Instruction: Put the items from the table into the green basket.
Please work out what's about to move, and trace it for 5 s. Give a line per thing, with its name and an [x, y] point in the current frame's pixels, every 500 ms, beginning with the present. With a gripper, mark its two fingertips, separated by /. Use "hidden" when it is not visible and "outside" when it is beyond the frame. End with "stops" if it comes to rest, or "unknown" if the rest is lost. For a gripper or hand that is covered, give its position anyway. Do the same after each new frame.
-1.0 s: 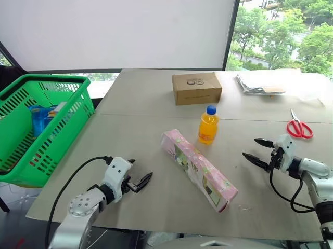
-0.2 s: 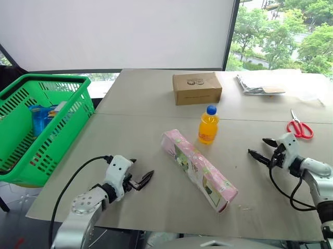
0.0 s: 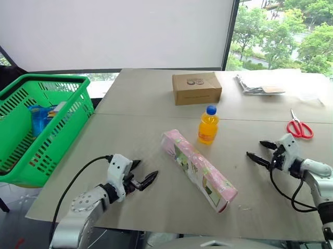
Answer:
orange drink bottle with blue cap: [208, 126] [205, 126] [194, 125] [192, 123] [133, 120] [38, 118] hidden [34, 164] hidden [18, 183] [17, 182]
long pink box: [199, 170] [197, 170] [189, 170] [187, 170] [187, 169] [189, 168] [197, 168] [196, 168] [179, 168] [180, 171] [170, 143]
left gripper: [141, 160]/[158, 171] [164, 116]/[180, 132] [190, 112]/[203, 129] [192, 114]/[206, 128] outside outside outside [3, 61]/[34, 65] [114, 116]/[126, 132] [101, 140]/[115, 157] [117, 120]/[131, 132]
right gripper: [260, 142]/[246, 153] [255, 135]/[247, 152] [245, 123]/[236, 143] [243, 123]/[234, 142] [227, 116]/[219, 137] [205, 101]/[198, 126] [189, 91]/[183, 119] [207, 105]/[199, 130] [191, 140]/[181, 159] [183, 157]/[174, 174] [177, 138]/[169, 150]

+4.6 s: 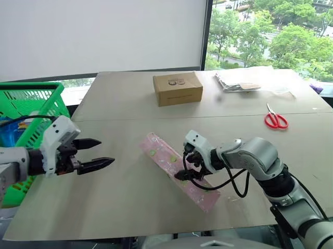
orange drink bottle with blue cap: [19, 182] [16, 182] [14, 183] [11, 185] hidden [18, 177] [25, 170] [22, 171] [23, 171] [29, 167] hidden
long pink box: [180, 171] [168, 136] [156, 102] [146, 103] [100, 70] hidden hidden hidden hidden hidden hidden
left gripper: [101, 142]/[115, 159] [120, 114]/[135, 125] [139, 87]/[155, 91] [144, 84]/[159, 85] [97, 59]/[111, 57] outside outside outside outside outside [120, 108]/[137, 116]
right gripper: [183, 159]/[174, 175] [176, 133]/[168, 144] [169, 107]/[161, 113] [174, 110]/[164, 123] [201, 95]/[193, 113] [196, 84]/[195, 107] [197, 73]/[191, 96] [198, 75]/[192, 97] [197, 76]/[191, 97] [199, 79]/[192, 100] [221, 106]/[211, 121]

